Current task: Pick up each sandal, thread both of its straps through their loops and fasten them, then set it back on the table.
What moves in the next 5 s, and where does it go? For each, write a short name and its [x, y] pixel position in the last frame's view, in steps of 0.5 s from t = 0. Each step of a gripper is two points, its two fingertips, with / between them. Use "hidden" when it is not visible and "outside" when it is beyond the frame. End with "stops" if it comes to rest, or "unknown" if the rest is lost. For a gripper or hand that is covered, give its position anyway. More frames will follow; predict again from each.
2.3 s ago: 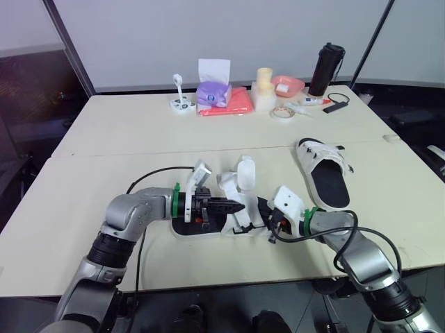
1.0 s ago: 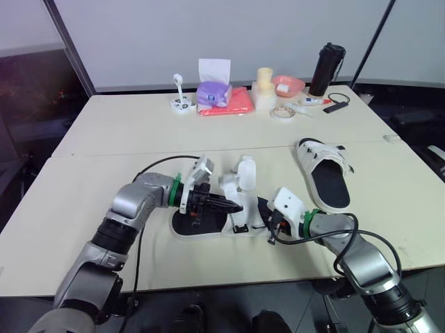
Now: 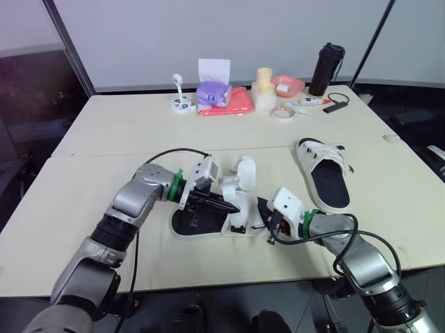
left gripper: [241, 211]/[238, 209] [246, 216]/[244, 214] [251, 220]/[249, 218] [246, 229]/[245, 226] [246, 234]/[244, 232] [240, 228]/[239, 208] [236, 234]/[234, 203] [232, 256]/[229, 227] [243, 263]/[232, 234] [244, 255]/[237, 242] [244, 258]/[242, 255]

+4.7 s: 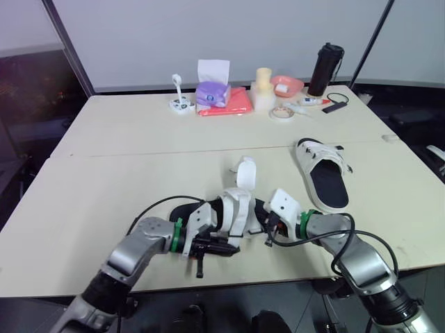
left gripper: [241, 250]/[238, 248] [245, 263]/[244, 260] [246, 260]/[244, 258] [254, 228]/[251, 227] [252, 207]/[250, 207] [249, 182]/[246, 182] [242, 182]/[239, 182] [234, 183]/[232, 182] [233, 176]/[231, 176] [235, 173]/[233, 173] [241, 173]/[239, 173]

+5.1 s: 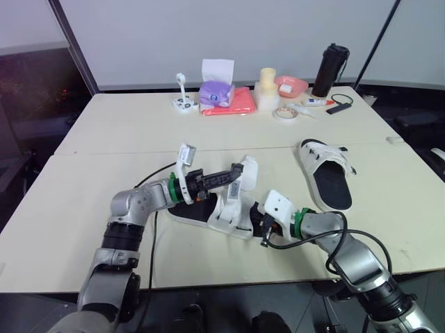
left gripper: [242, 173]/[240, 173] [236, 179]/[234, 179] [236, 185]/[234, 184] [238, 183]/[235, 182] [238, 180]/[233, 179] [224, 178]/[216, 173] [222, 177]/[217, 173] [230, 182]/[228, 180] [226, 188]/[224, 185] [215, 191]/[214, 189] [208, 209]/[208, 206]
right gripper: [250, 212]/[253, 203] [250, 212]/[254, 204] [250, 212]/[254, 204] [247, 215]/[251, 206] [243, 217]/[247, 208] [244, 218]/[248, 209] stops

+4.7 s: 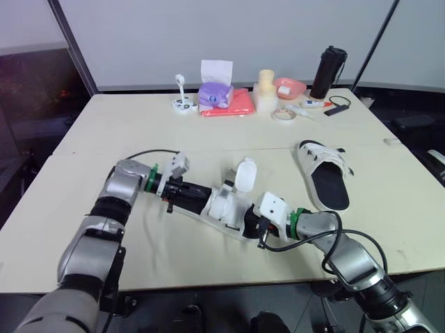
white and black strapped sandal: [220, 207] [219, 210] [218, 214] [217, 214] [214, 214] [210, 215] stops
left gripper: [212, 194]/[211, 191] [208, 216]/[207, 213] [212, 222]/[210, 220] [210, 215]/[209, 212] [217, 183]/[213, 179] [225, 177]/[217, 167] [230, 166]/[220, 158] [243, 160]/[237, 157] [251, 148]/[247, 148] [252, 147]/[248, 147] [252, 166]/[249, 164]
right gripper: [245, 217]/[249, 208] [248, 216]/[251, 207] [254, 214]/[256, 207] [261, 220]/[263, 217] [257, 219]/[259, 216] [252, 218]/[254, 214] stops

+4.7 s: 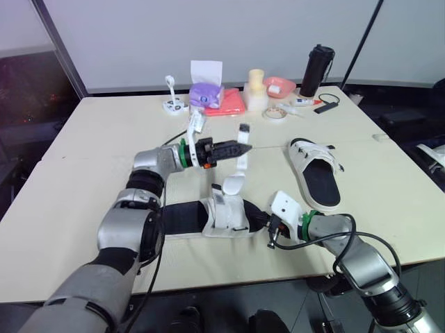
left gripper: [252, 147]/[249, 146] [252, 178]/[249, 177] [251, 210]/[249, 207] [245, 248]/[251, 232] [230, 273]/[241, 240] [212, 262]/[213, 234] [248, 264]/[236, 243] [264, 257]/[258, 252] [259, 236]/[256, 235] [252, 212]/[249, 211] [247, 201]/[245, 200]

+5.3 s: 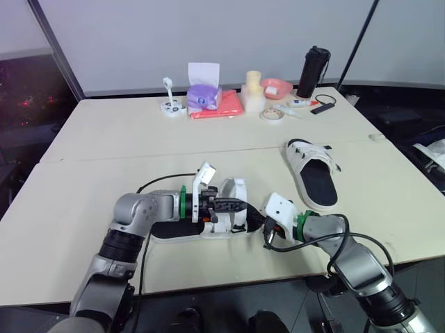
left gripper: [248, 205]/[245, 204] [250, 211]/[248, 210] [247, 221]/[245, 219] [245, 229]/[243, 227] [246, 231]/[244, 229] [230, 221]/[227, 208] [217, 224]/[213, 200] [216, 277]/[213, 244] [236, 275]/[228, 241] [247, 264]/[238, 242] [247, 255]/[245, 253]

